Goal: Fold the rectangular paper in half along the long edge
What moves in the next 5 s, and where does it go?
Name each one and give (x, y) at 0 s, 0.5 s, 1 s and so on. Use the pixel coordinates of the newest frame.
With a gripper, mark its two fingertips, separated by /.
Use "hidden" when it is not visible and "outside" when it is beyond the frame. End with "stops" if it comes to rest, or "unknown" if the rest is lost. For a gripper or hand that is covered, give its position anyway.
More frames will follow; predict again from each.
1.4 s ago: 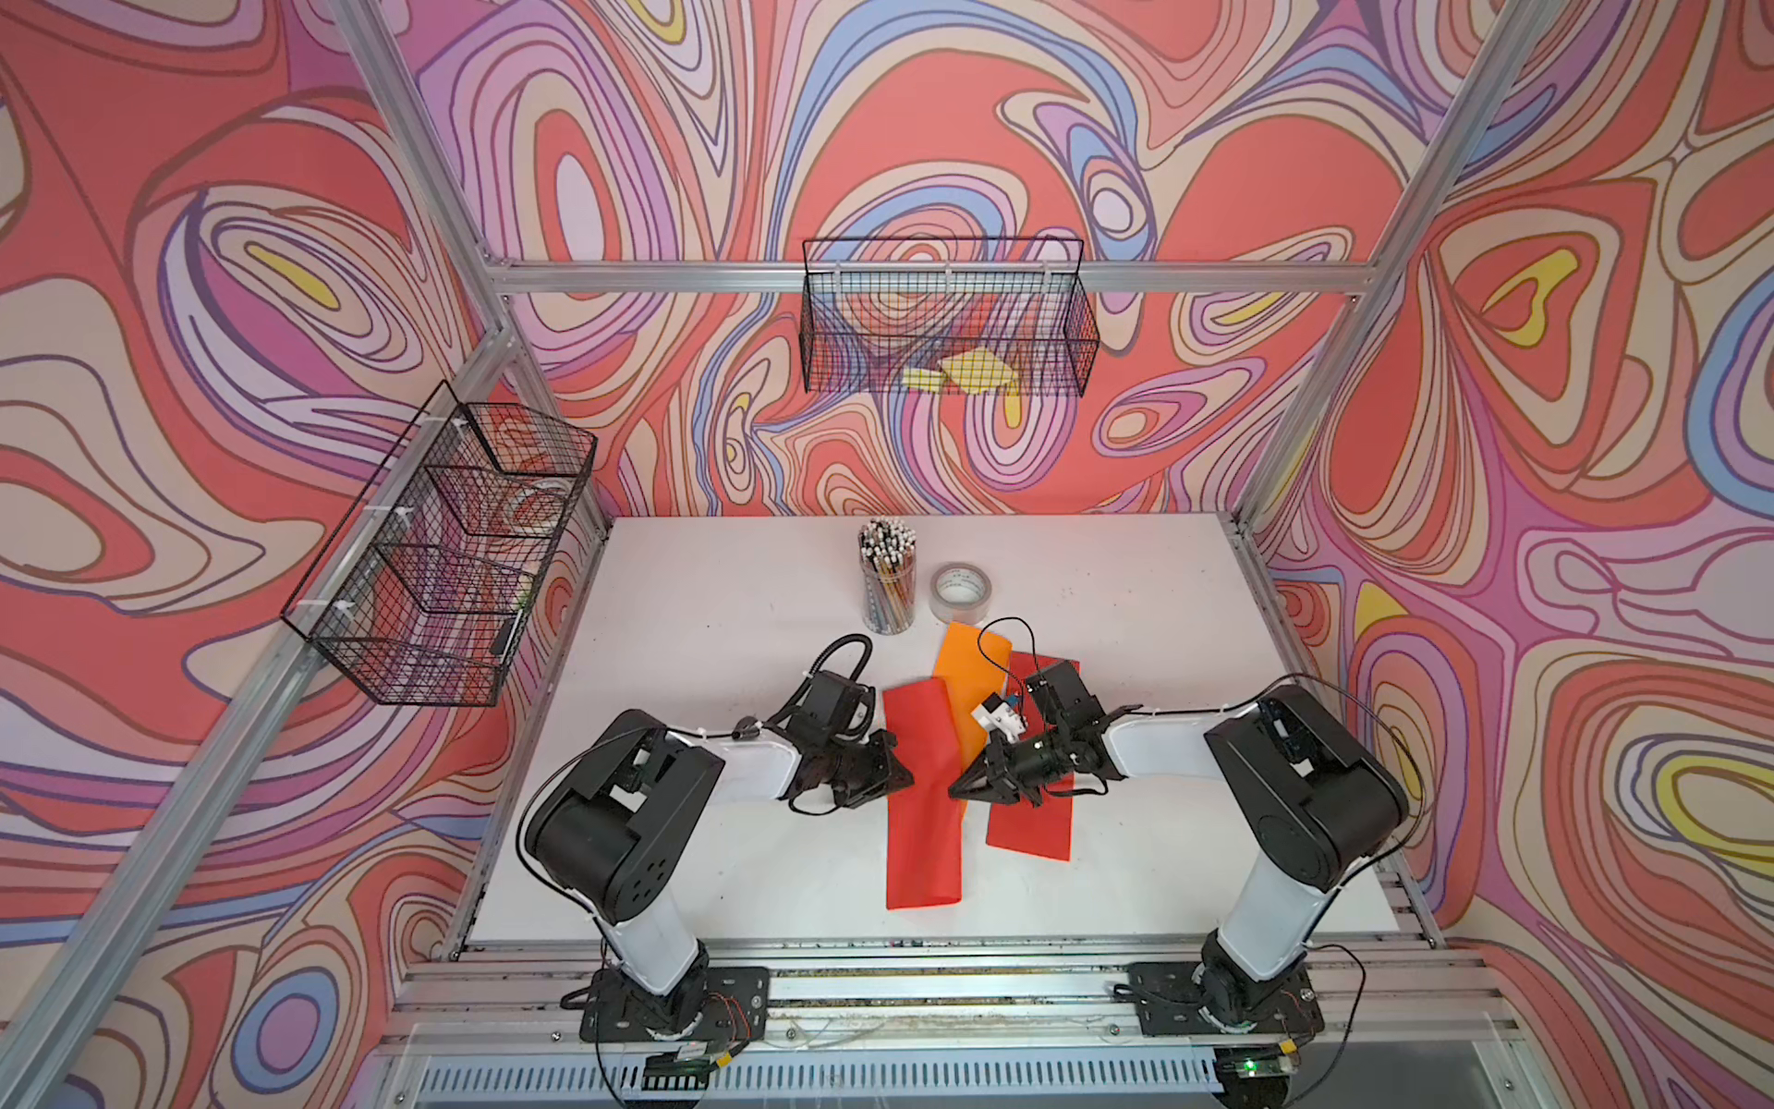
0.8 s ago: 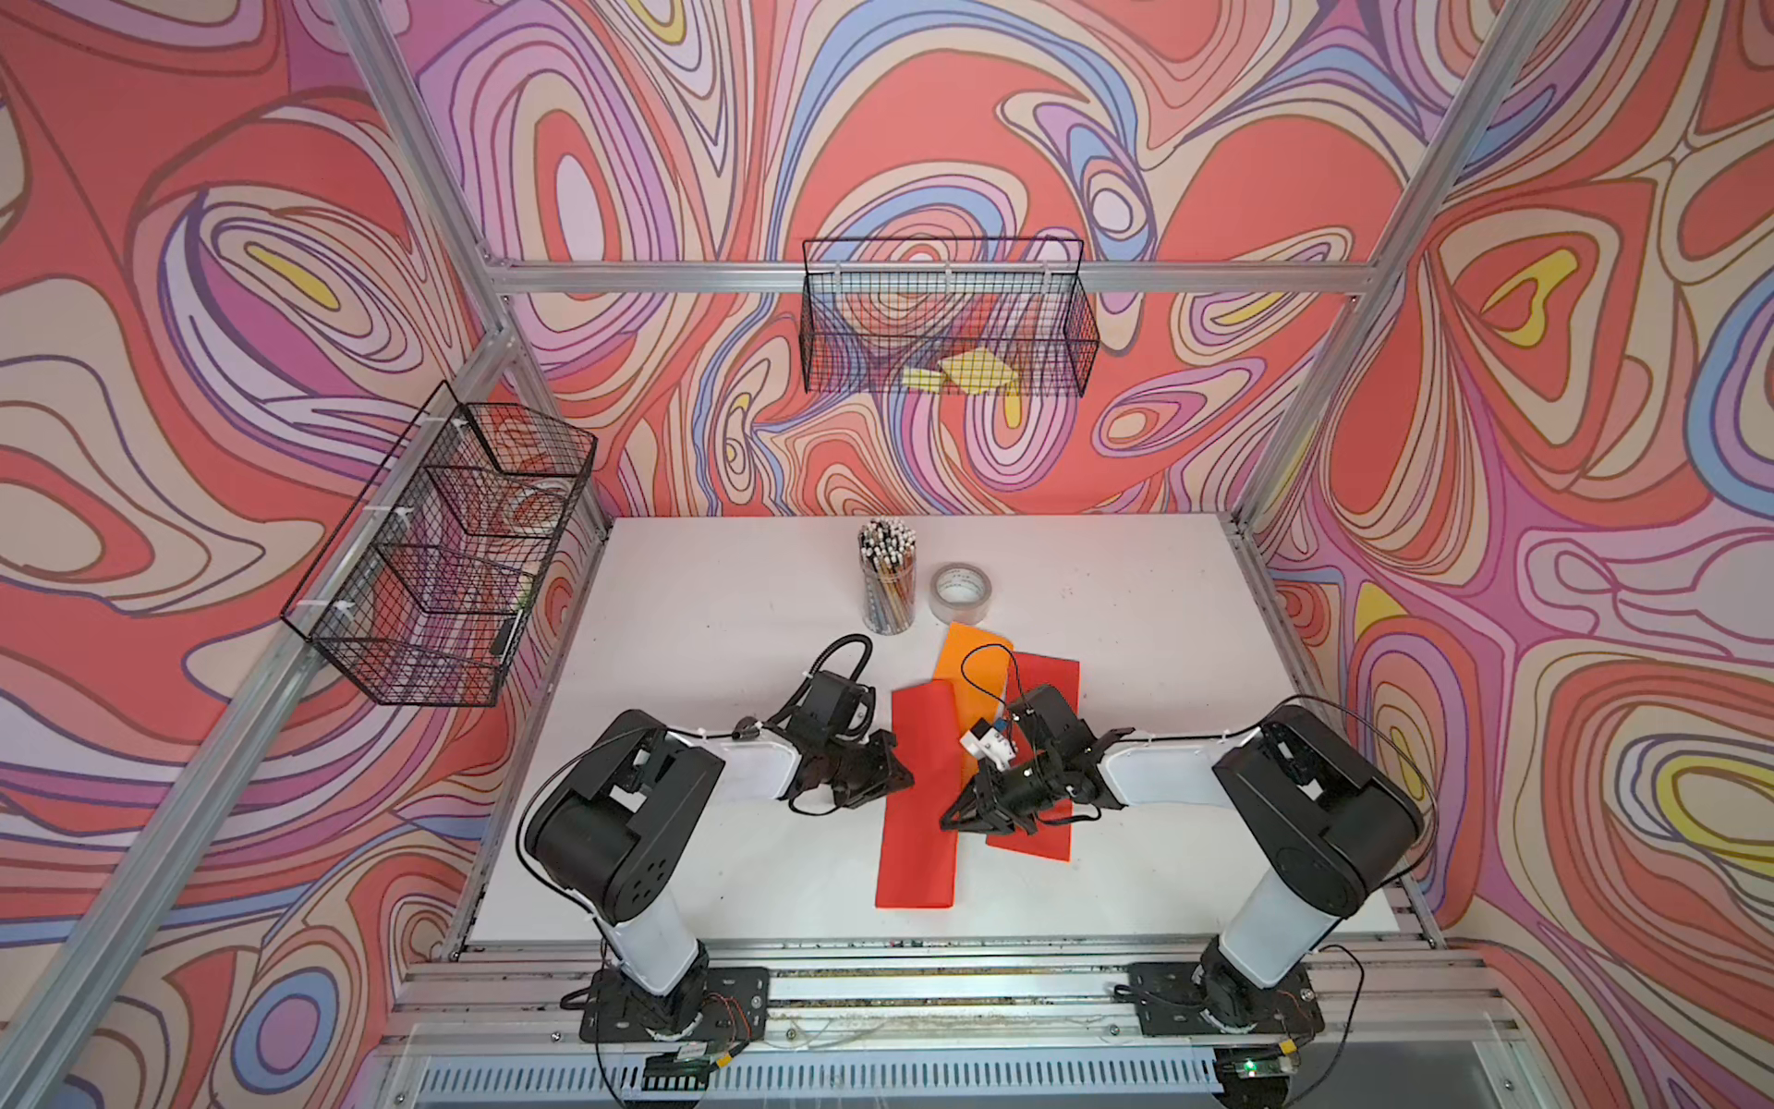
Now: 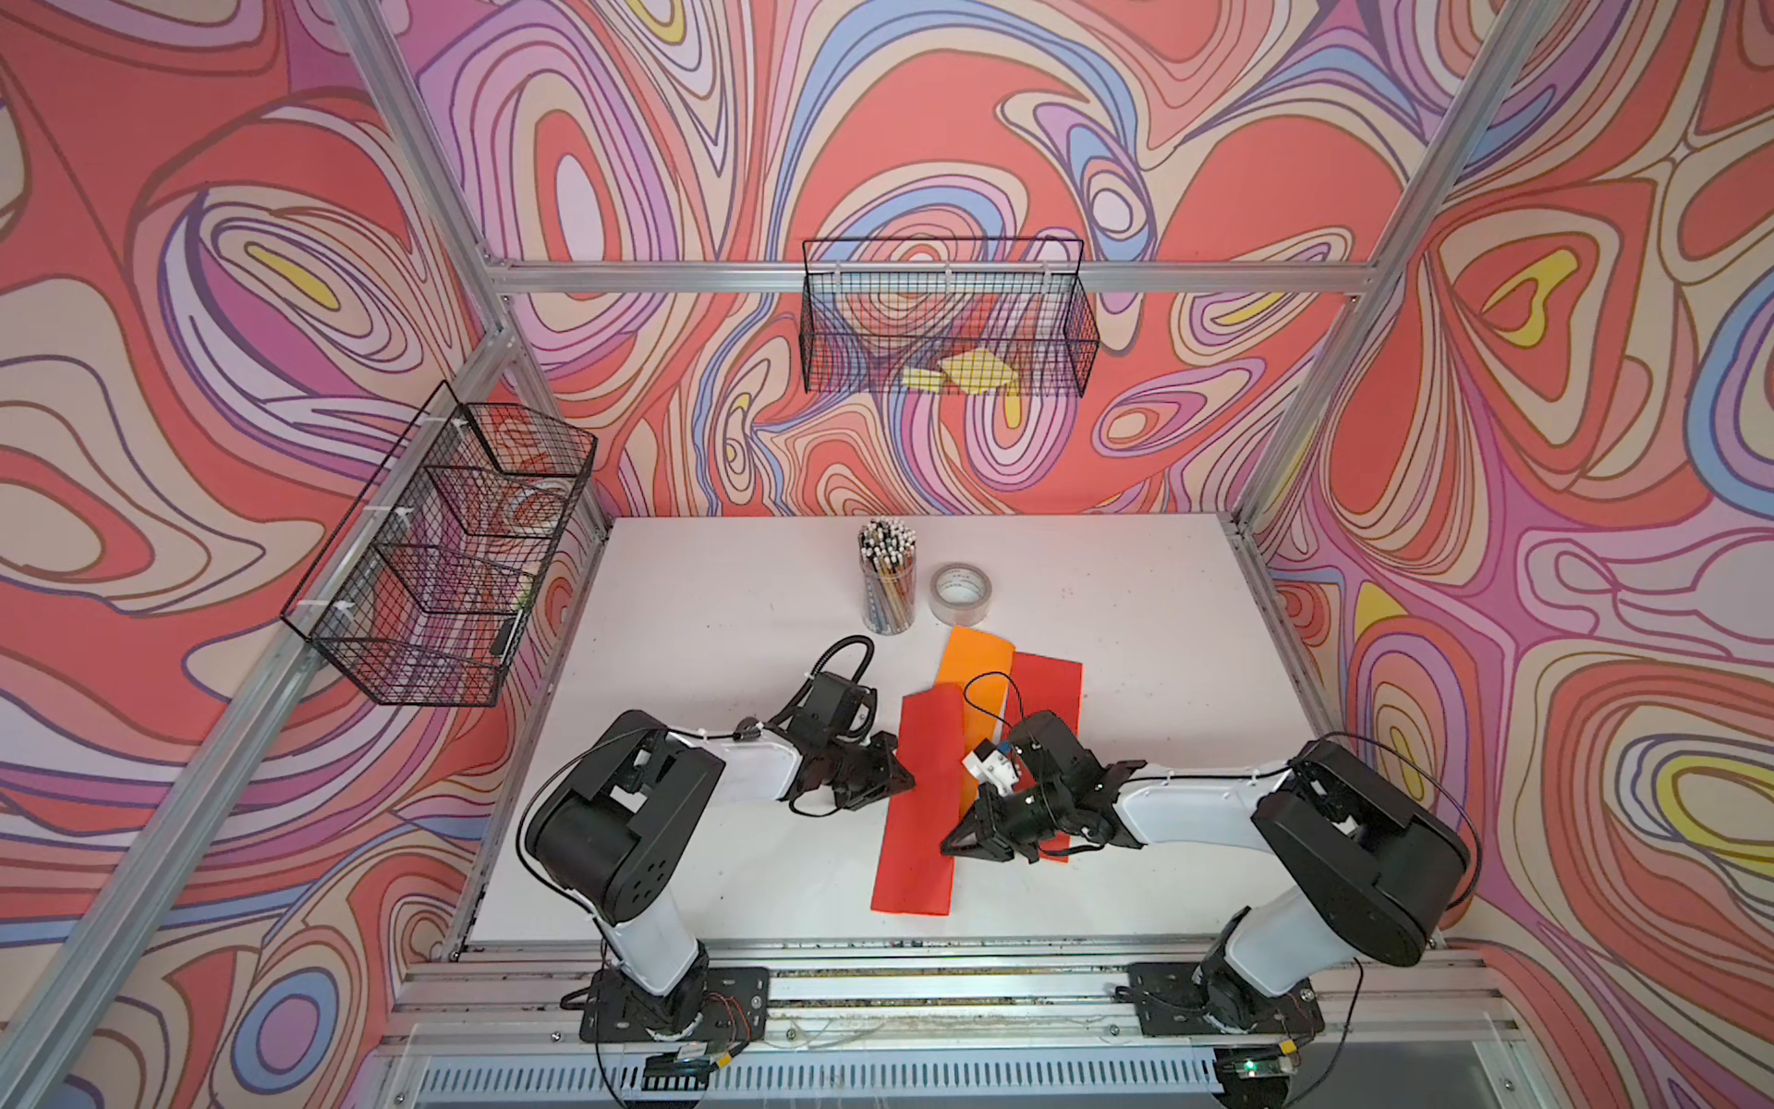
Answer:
red paper strip: (920, 798) (921, 800) (922, 802) (923, 804) (908, 790) (885, 779) stops
robot's left gripper: (911, 783)/(912, 783) (913, 785)/(913, 785) (915, 785)/(915, 784) (916, 784)/(917, 784) (903, 766)/(904, 766) (880, 756)/(881, 756) stops
robot's right gripper: (943, 850)/(944, 851) (932, 873)/(934, 874) (914, 895)/(929, 902) (946, 881)/(966, 889) (994, 878)/(1022, 894) (909, 851)/(936, 859) (869, 881)/(887, 887) (884, 871)/(899, 879) (862, 867)/(875, 874) (857, 872)/(863, 876) (858, 873)/(859, 873)

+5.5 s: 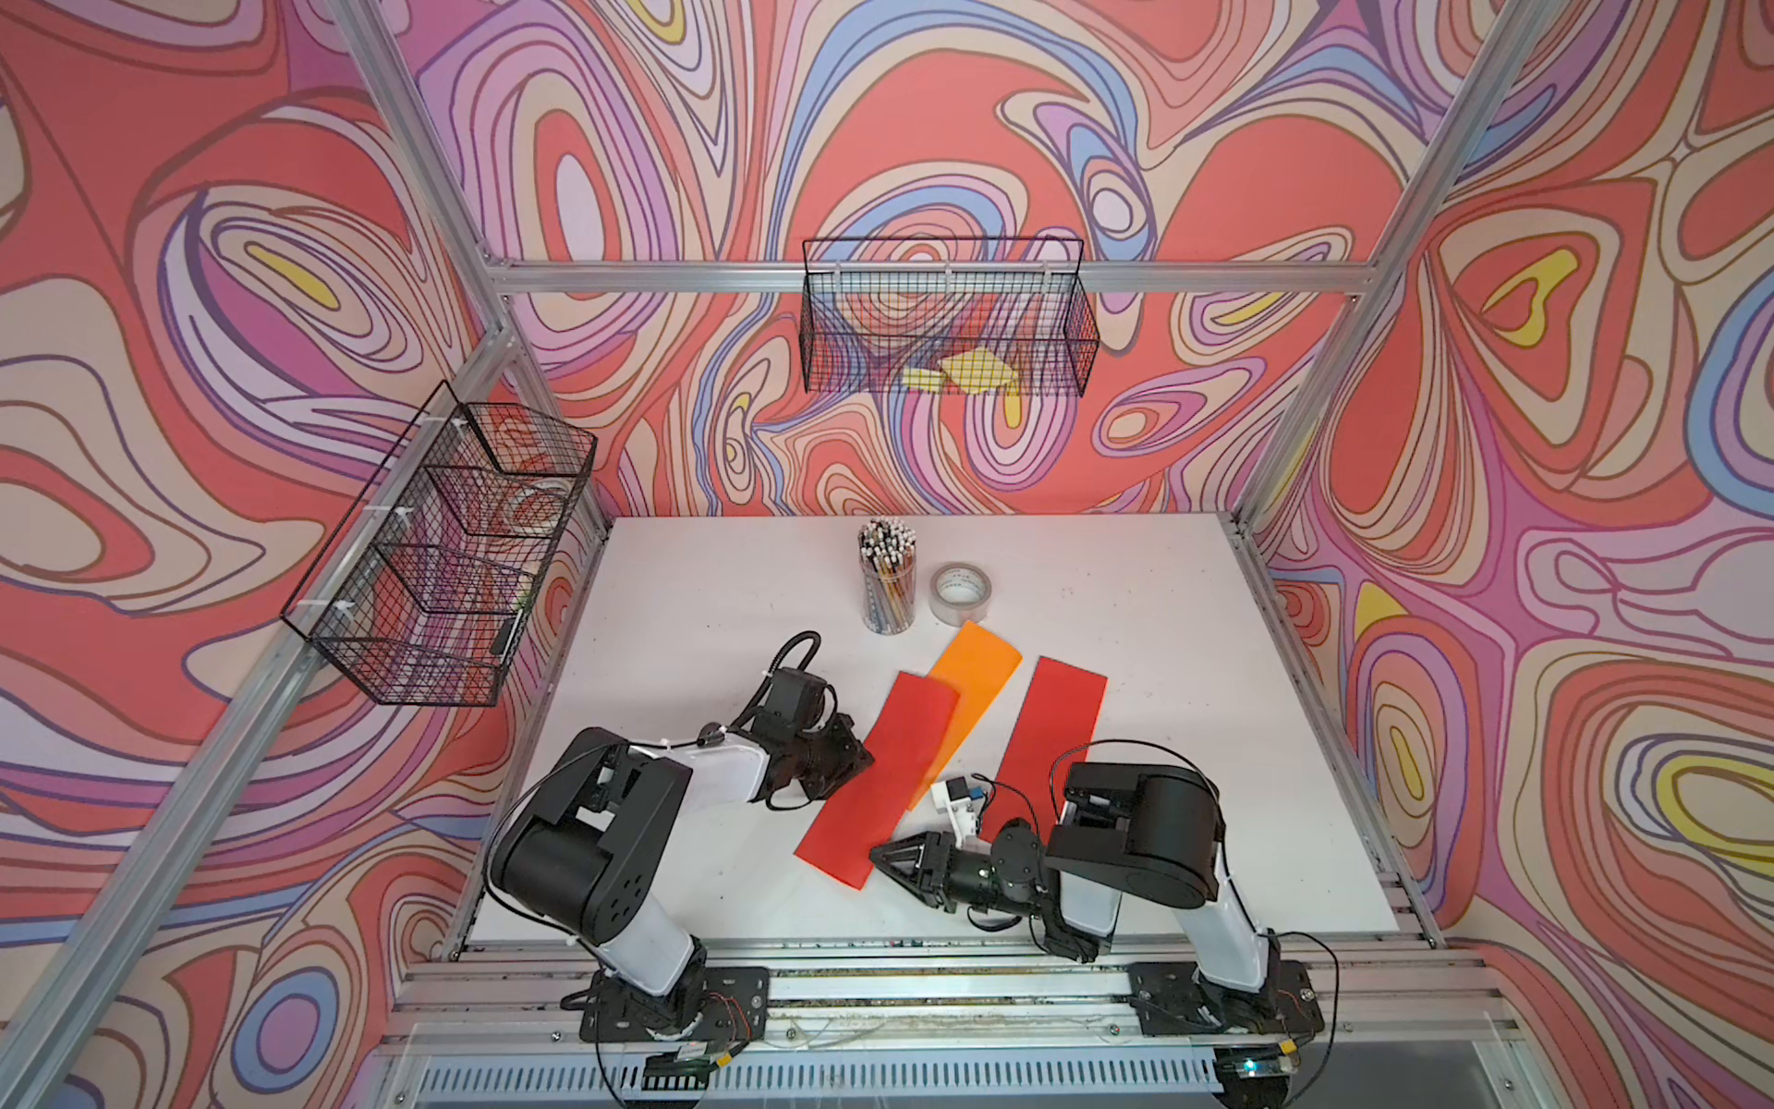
red paper strip: (879, 779) (879, 779) (876, 779) (820, 787) (812, 804) (809, 810) (815, 804) stops
robot's left gripper: (871, 760)/(871, 759) (872, 761)/(872, 760) (871, 762)/(871, 761) (810, 724)/(844, 697) (809, 805)/(812, 802) (816, 812)/(820, 809) stops
robot's right gripper: (873, 854)/(879, 862) (879, 838)/(884, 844) (877, 837)/(877, 838) (839, 853)/(839, 854) (844, 871)/(845, 871) (833, 871)/(842, 871) (858, 814)/(872, 817) (861, 778)/(875, 782) (850, 764)/(862, 767) (849, 761)/(859, 764) (859, 736)/(861, 737)

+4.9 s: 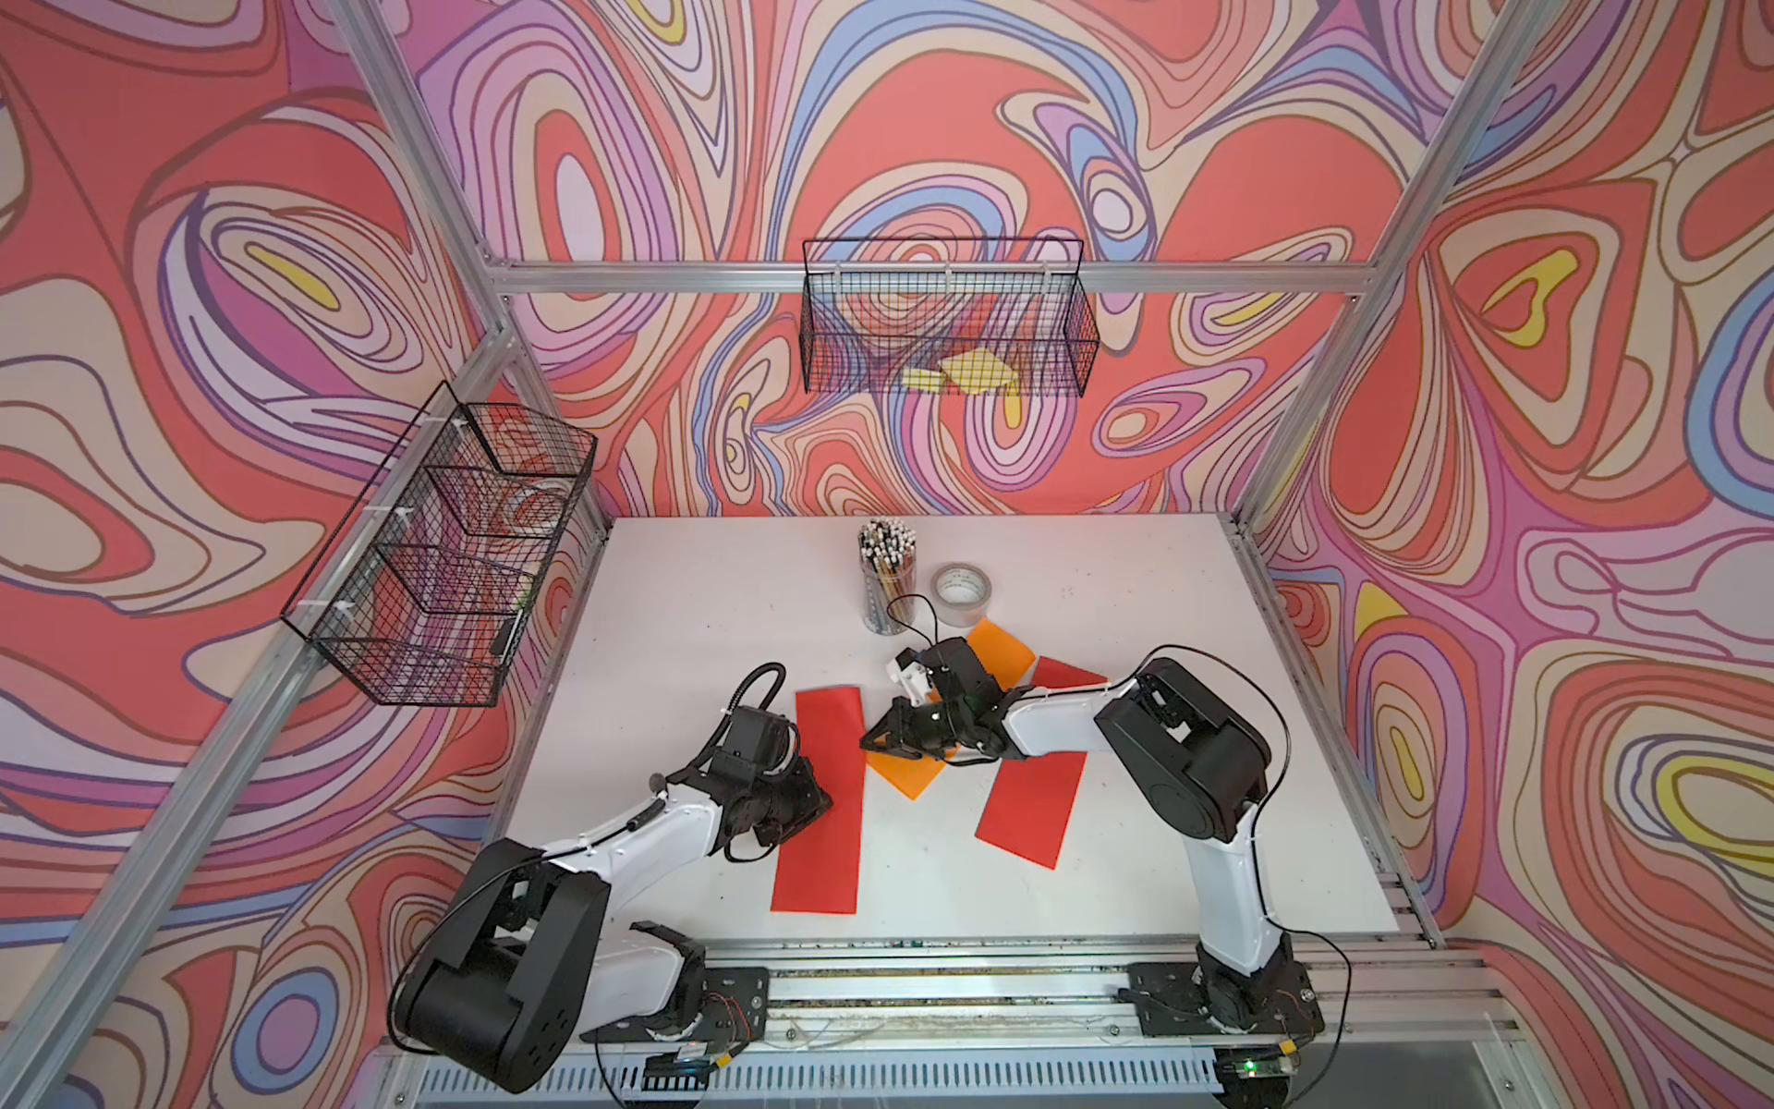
robot's left gripper: (824, 807)/(830, 801) (824, 807)/(831, 802) (827, 806)/(833, 801) (830, 804)/(836, 799) (830, 804)/(836, 799) (831, 805)/(836, 800) (832, 804)/(838, 800) (837, 800)/(842, 796) (820, 728)/(844, 712) (707, 624)/(777, 597) (586, 719)/(665, 684)
robot's right gripper: (863, 742)/(864, 742) (843, 718)/(851, 721) (871, 708)/(887, 715) (853, 715)/(867, 723) (840, 710)/(851, 718) (840, 709)/(845, 712) (835, 696)/(837, 698) (844, 678)/(857, 684) (936, 625)/(985, 633) (1094, 574)/(1170, 592) (1317, 619)/(1400, 683)

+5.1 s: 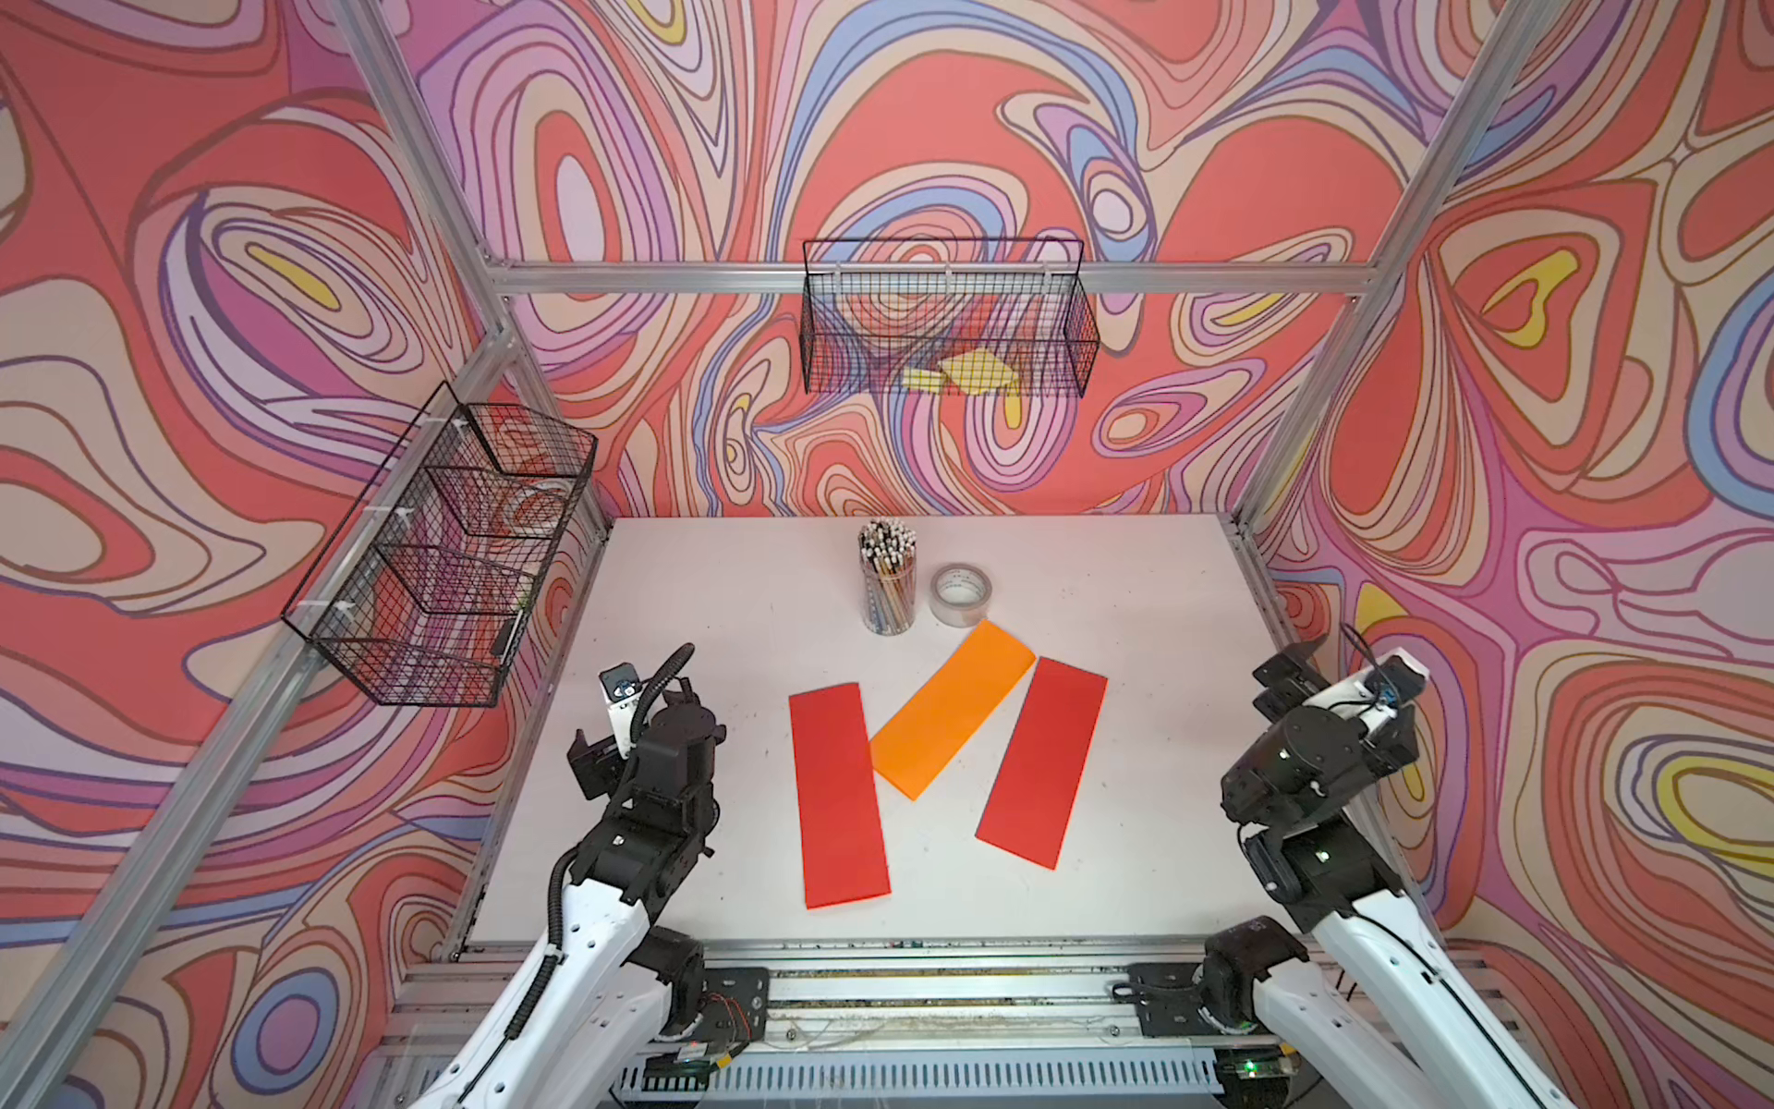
robot's left gripper: (583, 730)/(661, 693) (615, 741)/(686, 716) (621, 712)/(688, 683) (667, 682)/(735, 672) (679, 671)/(746, 666) stops
robot's right gripper: (1320, 637)/(1400, 703) (1185, 674)/(1256, 706) (1176, 647)/(1243, 680) (1174, 652)/(1243, 683) (1172, 649)/(1239, 675) (1135, 630)/(1200, 643) stops

